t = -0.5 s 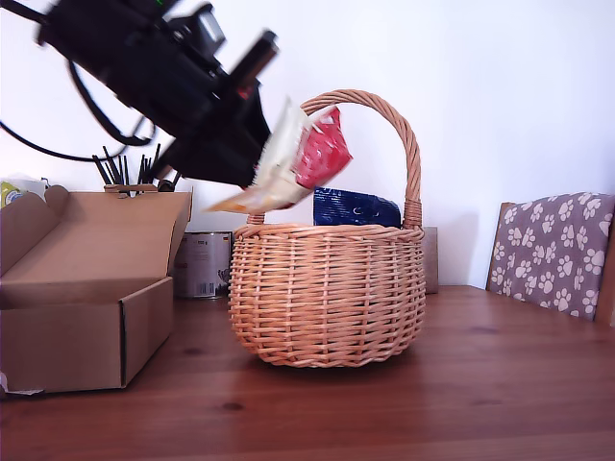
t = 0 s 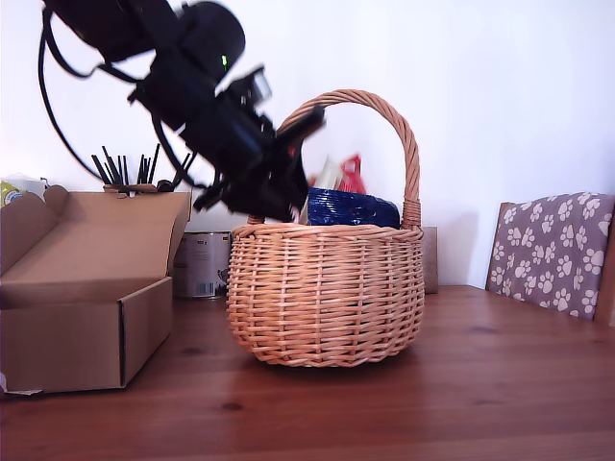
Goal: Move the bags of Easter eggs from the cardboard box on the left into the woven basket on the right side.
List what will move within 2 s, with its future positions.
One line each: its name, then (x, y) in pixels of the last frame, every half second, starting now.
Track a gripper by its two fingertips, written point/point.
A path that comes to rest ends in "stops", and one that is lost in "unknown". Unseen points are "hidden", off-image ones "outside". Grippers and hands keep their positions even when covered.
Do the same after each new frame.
red and cream candy bag: (312, 209) (315, 229) stops
black robot gripper: (294, 225)/(307, 213) (286, 244)/(303, 232) (280, 174)/(302, 162) (190, 138)/(205, 127) (99, 102)/(109, 93)

